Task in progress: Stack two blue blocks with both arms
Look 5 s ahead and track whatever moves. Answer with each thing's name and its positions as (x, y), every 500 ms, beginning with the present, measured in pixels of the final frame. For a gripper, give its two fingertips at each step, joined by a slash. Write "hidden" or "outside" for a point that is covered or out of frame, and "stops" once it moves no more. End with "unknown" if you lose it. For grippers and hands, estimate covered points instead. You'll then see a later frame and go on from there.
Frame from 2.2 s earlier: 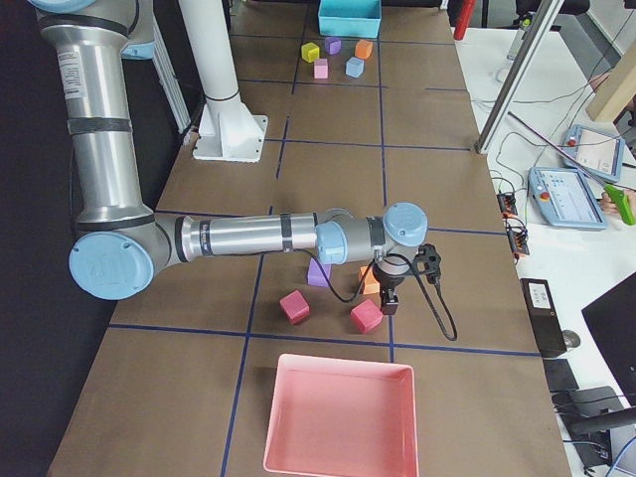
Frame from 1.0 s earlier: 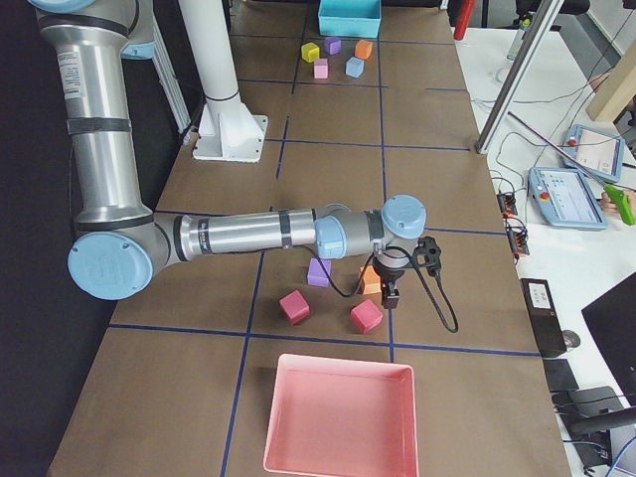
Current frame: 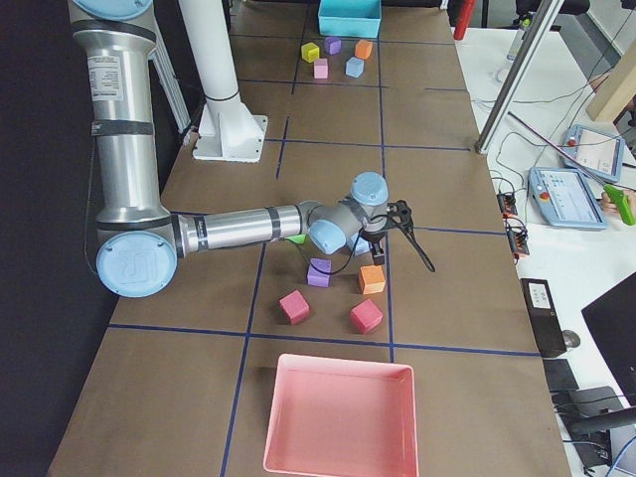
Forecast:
light blue block: (359, 242) (359, 242) (359, 242) (357, 221) (354, 192) (351, 164) (347, 149) (344, 141) (341, 137) stops
robot's right gripper: (370, 236)/(377, 262) (358, 222)/(369, 242) (352, 230)/(366, 249) (350, 237)/(363, 255) (358, 216)/(367, 228) (353, 162)/(355, 175) (343, 134)/(342, 144) (344, 131)/(342, 140) (341, 133)/(340, 142) (339, 135)/(338, 143) (340, 124)/(339, 140)

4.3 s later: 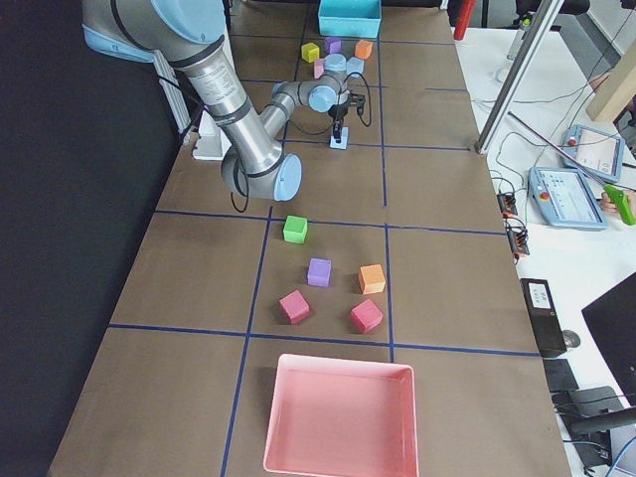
light blue block: (355, 68) hidden hidden hidden (355, 68) (355, 68) (355, 68) (356, 68) (346, 80) (340, 88) hidden
robot's left gripper: outside outside (365, 7)/(359, 12) (367, 34)/(358, 40) (360, 49)/(351, 56) (357, 56)/(349, 64) (356, 62)/(349, 70) (358, 67)/(353, 72) (359, 72)/(357, 78) (337, 99)/(336, 106) (341, 115)/(340, 123)
robot's right gripper: (339, 134)/(338, 142) (338, 131)/(337, 144) (346, 119)/(345, 138) (357, 142)/(356, 163) (356, 154)/(356, 175) (356, 157)/(355, 178) (355, 160)/(355, 181) (356, 163)/(355, 184) (353, 165)/(353, 186) (352, 174)/(351, 196) (350, 181)/(349, 204)

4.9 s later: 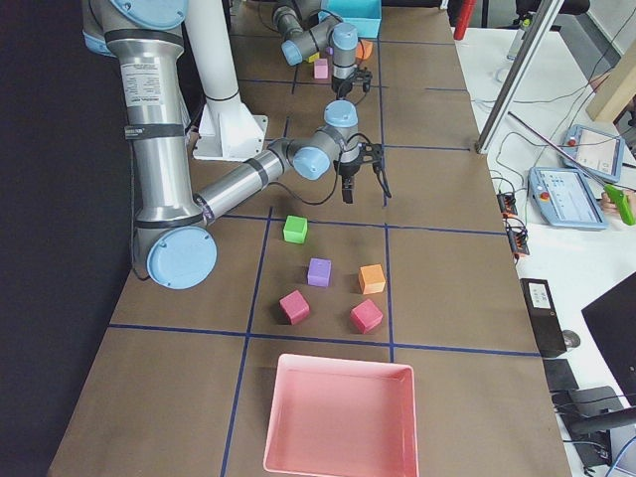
robot's left gripper: (340, 112)/(339, 121) (339, 119)/(339, 128) (338, 124)/(338, 132) (338, 128)/(337, 136) (336, 127)/(335, 136) (339, 118)/(337, 132) (346, 76)/(345, 88) (354, 45)/(350, 56) (365, 12)/(359, 22) outside outside
robot's right gripper: (351, 180)/(350, 202) (349, 183)/(348, 206) (349, 184)/(348, 207) (349, 184)/(348, 207) (349, 185)/(348, 207) (349, 185)/(348, 207) (353, 186)/(352, 209) (368, 217)/(369, 244) (373, 264)/(377, 297) (370, 282)/(376, 317) (368, 282)/(374, 317)

